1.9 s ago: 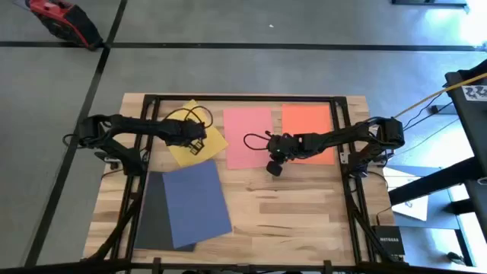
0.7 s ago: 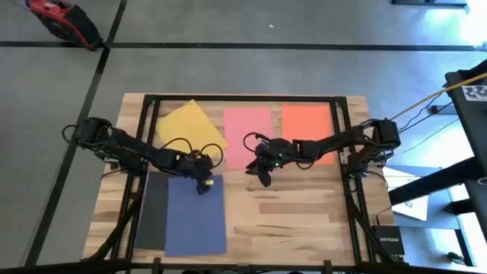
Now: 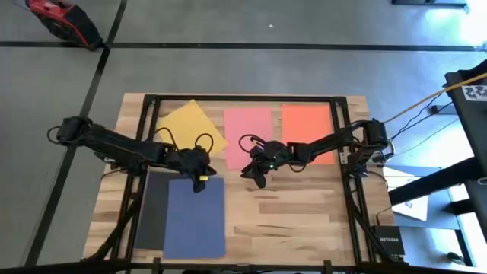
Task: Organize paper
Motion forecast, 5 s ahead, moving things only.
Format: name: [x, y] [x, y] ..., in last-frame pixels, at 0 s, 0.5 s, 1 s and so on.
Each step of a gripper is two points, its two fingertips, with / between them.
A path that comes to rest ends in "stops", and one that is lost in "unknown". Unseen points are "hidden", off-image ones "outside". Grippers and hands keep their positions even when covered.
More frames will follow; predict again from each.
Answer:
blue paper sheet: [195, 217] [195, 217] [200, 215] [205, 214] [211, 212] [211, 213] [212, 213] [227, 211] [248, 210] [261, 211] [272, 206]
left gripper: [209, 178]/[216, 173] [208, 190]/[212, 186] [213, 191]/[218, 186] [218, 192]/[224, 185] [223, 193]/[231, 185] [216, 190]/[226, 182] [209, 187]/[222, 179] stops
right gripper: [241, 176]/[242, 171] [239, 178]/[240, 173] [241, 181]/[242, 176] [243, 183]/[245, 179] [246, 186]/[248, 183] [239, 188]/[240, 184] [233, 191]/[233, 185] [240, 190]/[240, 184] [255, 188]/[254, 183] [265, 190]/[264, 184] [276, 187]/[275, 182]

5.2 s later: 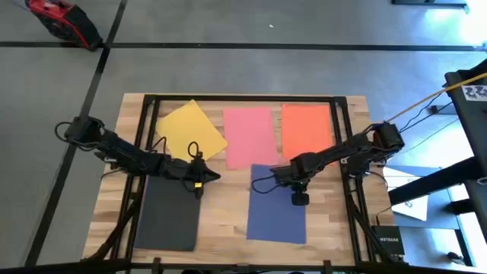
blue paper sheet: [278, 203] [294, 208] [302, 212] stops
left gripper: [207, 183]/[221, 177] [207, 183]/[221, 177] [207, 183]/[221, 177] [208, 178]/[217, 170] [210, 166]/[208, 158] [207, 167]/[204, 164] [203, 173]/[200, 167] [201, 158]/[204, 154] [197, 131]/[201, 127] [202, 133]/[206, 129] [203, 135]/[207, 131]
right gripper: [282, 186]/[281, 180] [291, 193]/[286, 184] [298, 197]/[291, 186] [295, 190]/[289, 179] [286, 174]/[282, 164] [282, 169]/[279, 158] [282, 169]/[279, 158] [282, 168]/[278, 158] stops

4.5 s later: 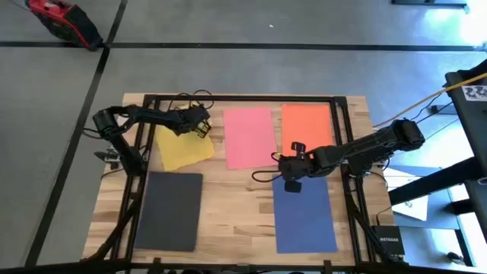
left gripper: [202, 133]/[206, 129] [203, 135]/[207, 131] [204, 137]/[208, 133] [203, 136]/[208, 132] [204, 135]/[208, 131] [205, 137]/[210, 133] [204, 145]/[209, 142] [199, 168]/[205, 166] [195, 183]/[202, 183] [198, 180]/[205, 180] [199, 180]/[208, 180]

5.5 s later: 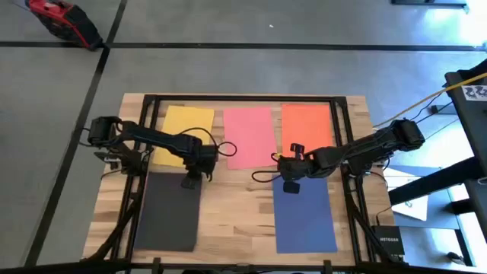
black paper sheet: [170, 211] [170, 211] [170, 212] [170, 212] [178, 210] [180, 211] [180, 211] [186, 210] [198, 209] [207, 209] [211, 209]
left gripper: [200, 181]/[210, 180] [200, 181]/[210, 180] [199, 183]/[209, 182] [202, 183]/[212, 182] [211, 181]/[219, 181] [220, 185]/[228, 184] [213, 200]/[221, 201] [214, 205]/[222, 207] [222, 203]/[229, 205] [226, 204]/[233, 207] [223, 215]/[230, 216]
right gripper: [279, 167]/[274, 157] [279, 167]/[274, 157] [279, 167]/[274, 157] [279, 167]/[274, 157] [279, 167]/[274, 157] [279, 167]/[274, 157] [279, 167]/[275, 157] [284, 167]/[279, 157] [291, 166]/[287, 156] [298, 165]/[293, 156] [298, 165]/[293, 156]

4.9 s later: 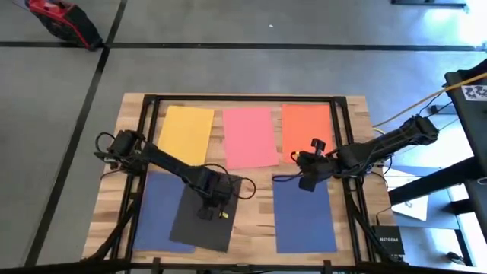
black paper sheet: [207, 209] [227, 209] stops
left gripper: [221, 215]/[227, 217] [234, 212]/[241, 213] [230, 211]/[236, 213] [224, 209]/[230, 210] [215, 203]/[221, 204] [211, 200]/[217, 201] [206, 201]/[212, 202] [204, 202]/[209, 203] [203, 199]/[208, 200] [207, 191]/[212, 192] [212, 185]/[217, 186]

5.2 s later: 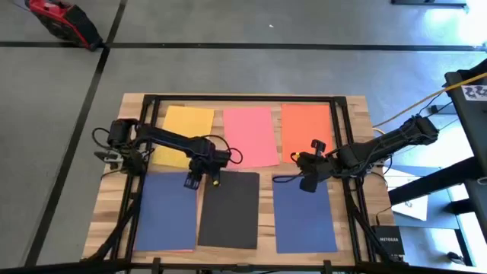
blue paper sheet: [167, 211] [166, 212] [174, 209] [181, 206] stops
left gripper: [214, 183]/[218, 185] [212, 185]/[216, 186] [218, 182]/[223, 183] [218, 175]/[227, 176] [218, 173]/[228, 174] [217, 174]/[225, 175] [216, 170]/[223, 170] [216, 170]/[222, 170] [216, 170]/[222, 170] [215, 170]/[222, 170] [215, 167]/[221, 166]
right gripper: [298, 166]/[293, 157] [298, 166]/[293, 157] [298, 166]/[293, 157] [298, 173]/[295, 167] [295, 179]/[294, 176] [290, 181]/[291, 177] stops

